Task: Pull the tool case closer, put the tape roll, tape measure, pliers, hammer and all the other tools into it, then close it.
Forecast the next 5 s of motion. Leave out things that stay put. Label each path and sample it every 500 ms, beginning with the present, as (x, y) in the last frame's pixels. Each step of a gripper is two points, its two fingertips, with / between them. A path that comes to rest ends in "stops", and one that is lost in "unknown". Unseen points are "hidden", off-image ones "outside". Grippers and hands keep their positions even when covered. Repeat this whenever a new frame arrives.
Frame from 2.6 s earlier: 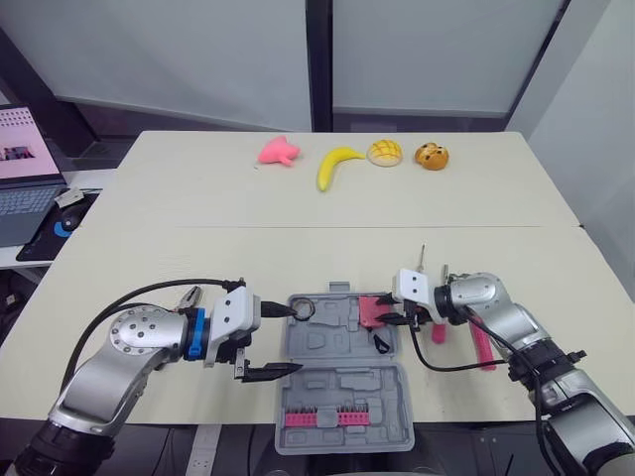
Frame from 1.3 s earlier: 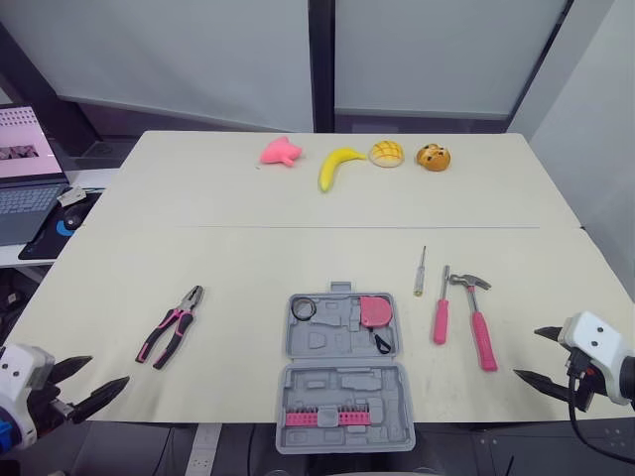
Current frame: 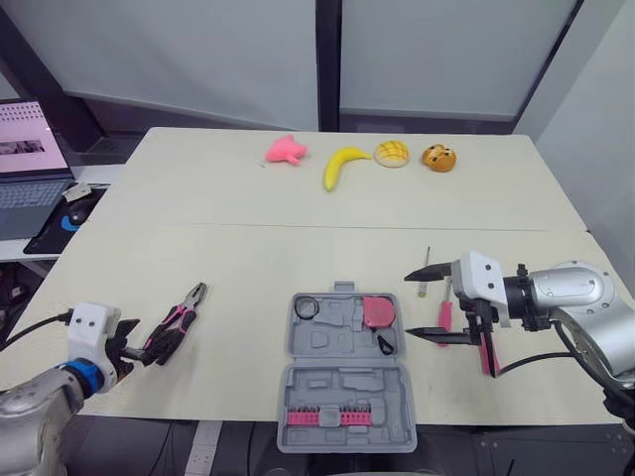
pink and black pliers: (172, 327) (172, 327) (173, 327) (213, 296) (302, 299) (320, 305) (319, 306) (321, 305) (343, 307) (349, 320) (339, 329)
left gripper: (140, 320)/(175, 336) (163, 315)/(194, 325) (174, 315)/(197, 320) (216, 284)/(231, 301) (305, 287)/(310, 311) (324, 295)/(328, 319) (324, 297)/(328, 319) (328, 286)/(328, 321) (279, 305)/(274, 353) (246, 323)/(243, 375) (250, 321)/(250, 372)
right gripper: (403, 279)/(405, 331) (396, 283)/(398, 336) (393, 283)/(395, 336) (396, 282)/(396, 336) (387, 287)/(383, 339) (355, 292)/(349, 336) (341, 303)/(338, 323) (340, 307)/(339, 316) (366, 306)/(365, 314) (371, 316)/(370, 324) (361, 325)/(360, 333)

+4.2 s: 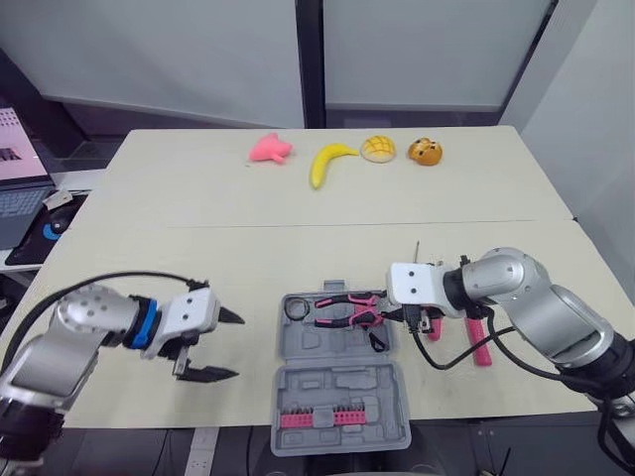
pink and black pliers: (357, 309) (343, 326) (336, 331) (328, 335) stops
left gripper: (245, 322)/(239, 374) (247, 324)/(246, 376) (252, 319)/(252, 370) (256, 313)/(258, 363) (258, 312)/(261, 362) (259, 314)/(263, 363) (254, 310)/(260, 358) (250, 317)/(258, 355) (262, 346)/(265, 362) (275, 360)/(276, 364) (291, 354)/(292, 358)
right gripper: (381, 306)/(380, 314) (365, 322)/(364, 330) (358, 327)/(357, 335) (351, 331)/(350, 339) (331, 323)/(333, 334) (319, 319)/(322, 330) (324, 323)/(324, 328) (339, 321)/(340, 325) (386, 342)/(386, 346) (407, 355)/(407, 359) (390, 356)/(390, 359)

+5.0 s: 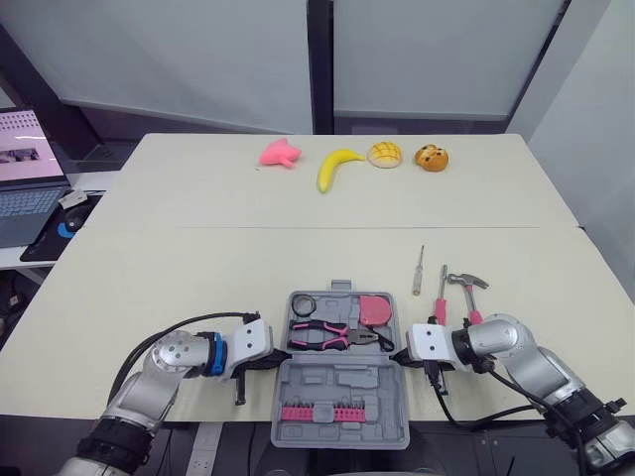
pink and black pliers: (330, 336) (330, 310) (329, 305) (327, 300) stops
grey tool case: (340, 369) (337, 341) (336, 335) (335, 329) stops
left gripper: (291, 354)/(292, 358) (293, 324)/(294, 327) (292, 320)/(293, 323) (292, 315)/(293, 318) (259, 319)/(260, 322) (222, 324)/(227, 329) (170, 335)/(196, 354) (151, 340)/(185, 364) (155, 331)/(189, 356) (200, 299)/(226, 332) (247, 281)/(263, 324)
right gripper: (390, 356)/(390, 359) (385, 331)/(385, 334) (383, 323)/(383, 326) (382, 315)/(382, 318) (408, 310)/(409, 313) (442, 309)/(440, 315) (505, 322)/(484, 344) (525, 315)/(497, 344) (523, 304)/(497, 334) (479, 279)/(451, 306) (439, 264)/(413, 284)

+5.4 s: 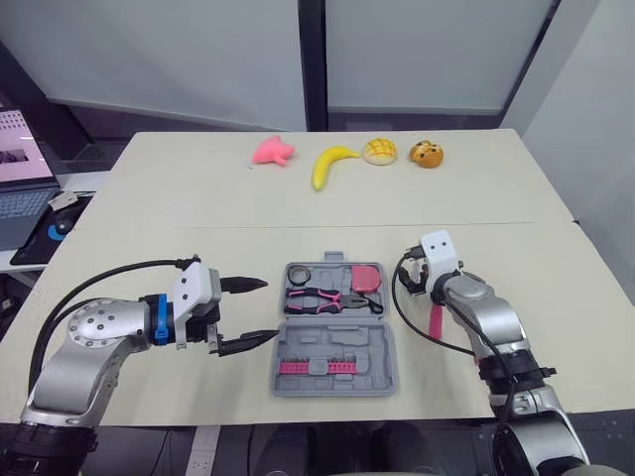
clear tester screwdriver: (419, 273) (412, 271) (406, 296) (408, 308) (407, 309) (405, 310) (405, 310) (405, 310) (405, 310) (413, 306) (441, 303)
left gripper: (269, 284)/(280, 331) (274, 283)/(285, 330) (274, 297)/(284, 345) (278, 299)/(288, 348) (278, 303)/(287, 353) (275, 305)/(284, 356) (273, 307)/(283, 358) (275, 306)/(286, 356) (277, 305)/(290, 354) (277, 302)/(292, 352) (278, 299)/(292, 347)
right gripper: (425, 264)/(402, 276) (416, 273)/(406, 277) (406, 298)/(396, 303) (404, 310)/(395, 314) (409, 305)/(394, 307) (413, 298)/(405, 302) (400, 292)/(430, 310) (397, 297)/(426, 312) (396, 305)/(416, 312) (407, 303)/(418, 308) (434, 300)/(440, 307)

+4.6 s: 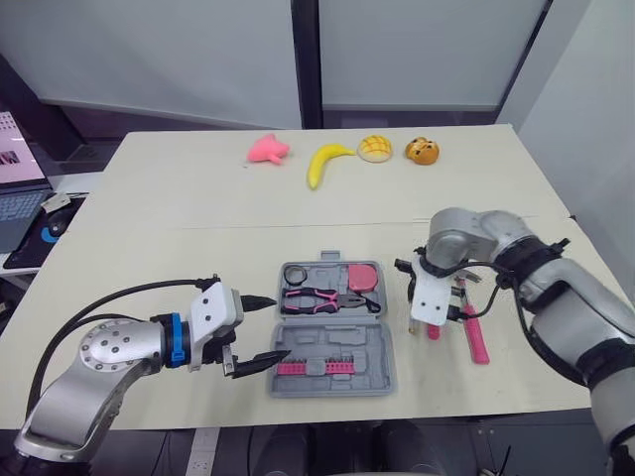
clear tester screwdriver: (415, 304) (447, 302) (434, 338) (413, 339) (410, 331) (412, 328) (412, 328) (412, 328) (415, 320) (395, 320) (357, 328)
left gripper: (277, 301)/(292, 351) (279, 298)/(293, 346) (290, 302)/(301, 353) (306, 309)/(314, 362) (309, 307)/(317, 360) (308, 307)/(315, 361) (305, 304)/(313, 359) (303, 302)/(311, 357) (290, 298)/(299, 350) (266, 306)/(273, 358) (240, 326)/(241, 381)
right gripper: (410, 302)/(419, 306) (440, 299)/(446, 307) (429, 337)/(429, 342) (411, 336)/(407, 340) (416, 324)/(405, 330) (425, 307)/(402, 318) (418, 316)/(395, 328) (415, 324)/(400, 333) (417, 320)/(410, 325) (395, 318)/(391, 325) (355, 325)/(354, 332)

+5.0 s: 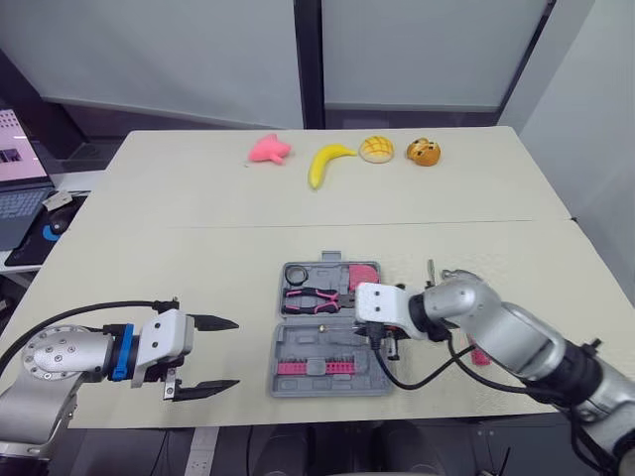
clear tester screwdriver: (357, 328) (338, 330) (323, 332) stops
left gripper: (240, 326)/(241, 381) (243, 321)/(247, 375) (247, 317)/(252, 370) (250, 315)/(255, 367) (242, 309)/(252, 358) (228, 301)/(245, 345) (196, 311)/(221, 347) (137, 351)/(172, 370) (156, 341)/(188, 366) (225, 309)/(245, 349) (248, 301)/(267, 344)
right gripper: (355, 325)/(354, 332) (338, 327)/(337, 334) (322, 328)/(321, 335) (317, 327)/(316, 332) (332, 306)/(332, 310) (361, 272)/(361, 276) (421, 273)/(414, 283) (529, 326)/(503, 350) (532, 294)/(500, 314) (490, 284)/(468, 305) (477, 292)/(466, 297)

